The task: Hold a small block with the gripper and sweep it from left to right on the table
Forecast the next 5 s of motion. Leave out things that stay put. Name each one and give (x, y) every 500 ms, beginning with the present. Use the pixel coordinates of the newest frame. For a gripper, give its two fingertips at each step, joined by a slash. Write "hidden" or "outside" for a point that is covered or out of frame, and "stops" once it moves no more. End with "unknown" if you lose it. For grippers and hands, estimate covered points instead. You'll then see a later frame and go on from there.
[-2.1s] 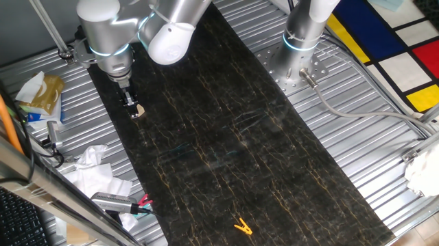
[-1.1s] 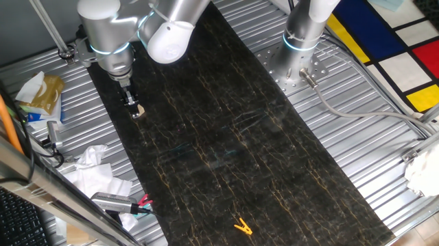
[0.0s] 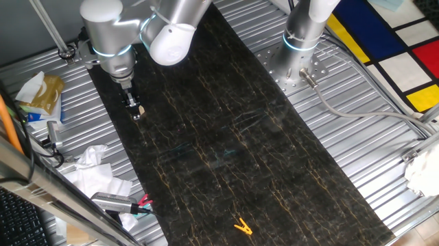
small wooden block: (139, 111) (139, 112) (140, 113) (140, 114) (141, 114) (141, 115) (142, 116) (142, 117) (143, 118) stops
gripper: (136, 118)/(132, 106) (137, 119)/(132, 107) (138, 121)/(133, 109) (138, 124)/(135, 111) (139, 124)/(136, 112) (138, 124)/(136, 112) (139, 125)/(136, 113) (139, 127)/(137, 115) (140, 129)/(138, 116) (141, 132)/(138, 119) (142, 133)/(139, 121)

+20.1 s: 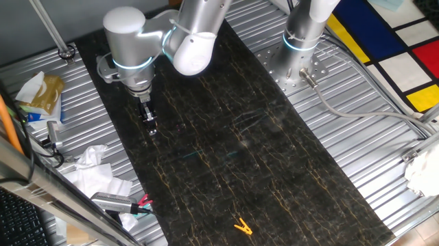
small wooden block: (151, 124) (153, 127) (154, 129) (155, 131) (156, 134) (158, 137) (160, 139) (161, 142) (163, 144) stops
gripper: (152, 133)/(146, 122) (154, 135)/(148, 123) (154, 137)/(149, 125) (156, 137)/(150, 125) (157, 141)/(151, 129) (158, 145)/(153, 132) (159, 148)/(154, 135) (161, 151)/(156, 138) (162, 154)/(157, 141) stops

